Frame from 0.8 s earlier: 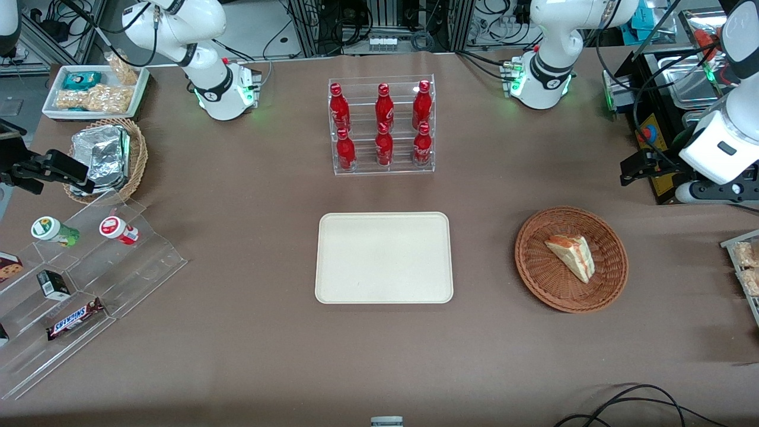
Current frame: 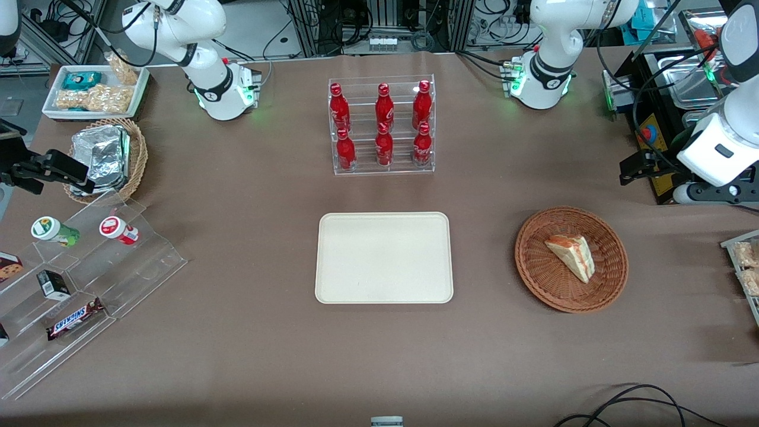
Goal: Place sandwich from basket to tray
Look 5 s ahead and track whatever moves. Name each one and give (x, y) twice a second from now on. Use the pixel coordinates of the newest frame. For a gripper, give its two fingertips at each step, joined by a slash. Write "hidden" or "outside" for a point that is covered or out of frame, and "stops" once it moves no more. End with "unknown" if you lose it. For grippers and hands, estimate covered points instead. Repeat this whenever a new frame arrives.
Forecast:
triangular sandwich: (572, 256) (572, 256) (572, 256) (572, 256) (575, 250) (576, 243) (505, 253) (429, 261) (391, 259) (384, 257) (384, 257)
gripper: (624, 181)/(671, 181) (612, 191)/(657, 191) (582, 232)/(618, 226) (573, 258)/(594, 234) (565, 259)/(579, 239) (578, 239)/(585, 231) (503, 245)/(508, 243) (422, 239)/(427, 237) (389, 243)/(394, 242) (380, 246)/(392, 244) (387, 233)/(424, 226)

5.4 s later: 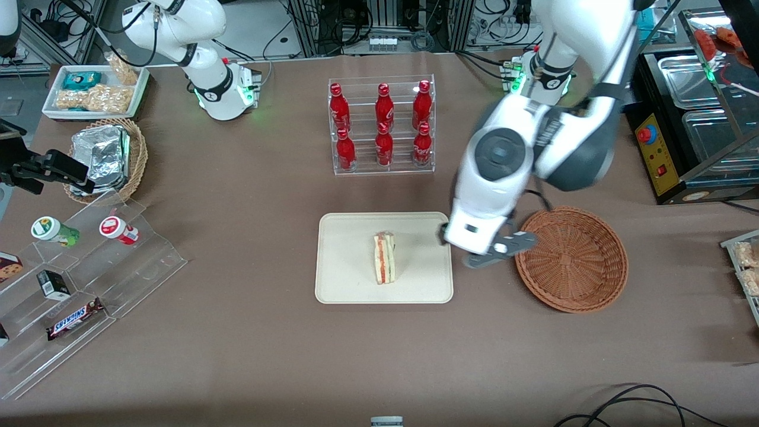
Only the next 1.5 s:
gripper: (456, 242)/(493, 228) (541, 230)/(581, 216) (604, 197)/(649, 188) (628, 189)/(676, 186)

